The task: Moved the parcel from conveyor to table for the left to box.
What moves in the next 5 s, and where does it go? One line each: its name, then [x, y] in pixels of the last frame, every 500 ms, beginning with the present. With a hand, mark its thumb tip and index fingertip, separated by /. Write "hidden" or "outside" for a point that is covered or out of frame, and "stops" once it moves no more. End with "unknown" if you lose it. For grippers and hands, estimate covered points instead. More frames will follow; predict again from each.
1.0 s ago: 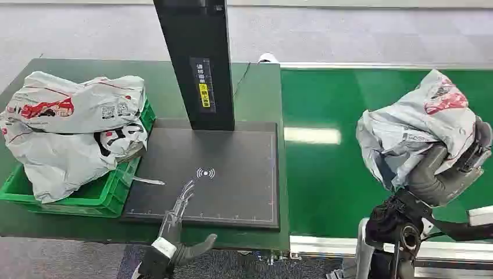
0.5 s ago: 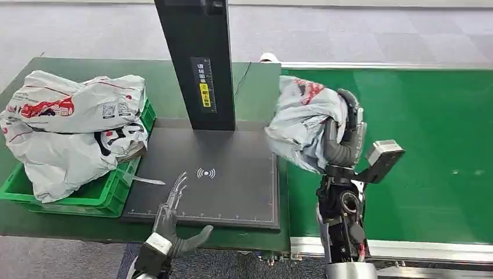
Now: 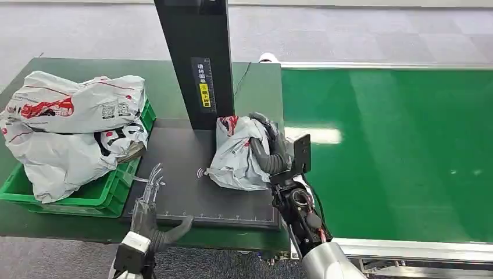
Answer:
white plastic parcel with red print: [240, 153] [230, 165] [232, 173] [232, 173] [232, 173] [232, 173] [226, 177] [217, 177] [208, 187] [218, 165] [186, 118]
left robot hand: [190, 218]/[161, 165] [186, 210]/[153, 159] [181, 218]/[149, 166] [187, 220]/[158, 166] [215, 176]/[194, 119] [236, 142]/[253, 103] [227, 154]/[240, 126] [219, 156]/[237, 132] [220, 164]/[234, 151] [214, 140]/[220, 123] [161, 102]/[158, 79]
right robot hand: [253, 139]/[251, 116] [224, 161]/[232, 128] [268, 188]/[260, 161] [294, 200]/[281, 171] [307, 198]/[291, 169] [303, 191]/[288, 162] [315, 200]/[300, 173] [317, 203]/[303, 175] [321, 205]/[308, 178] [324, 208]/[311, 181] [324, 209]/[311, 182]

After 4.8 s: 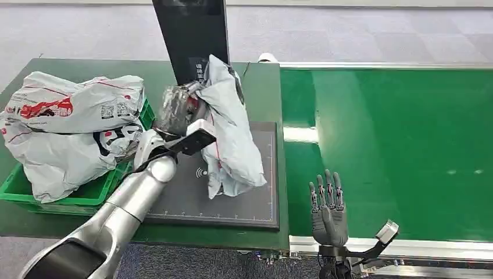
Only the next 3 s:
white plastic parcel with red print: [229, 131] [121, 99] [34, 74] [42, 85] [79, 110] [81, 112] [83, 114]
left robot hand: [203, 106]/[202, 86] [99, 94]/[92, 68] [14, 84]/[4, 54] [17, 83]/[12, 54] [51, 82]/[50, 53] [53, 74]/[45, 34] [55, 67]/[40, 16]

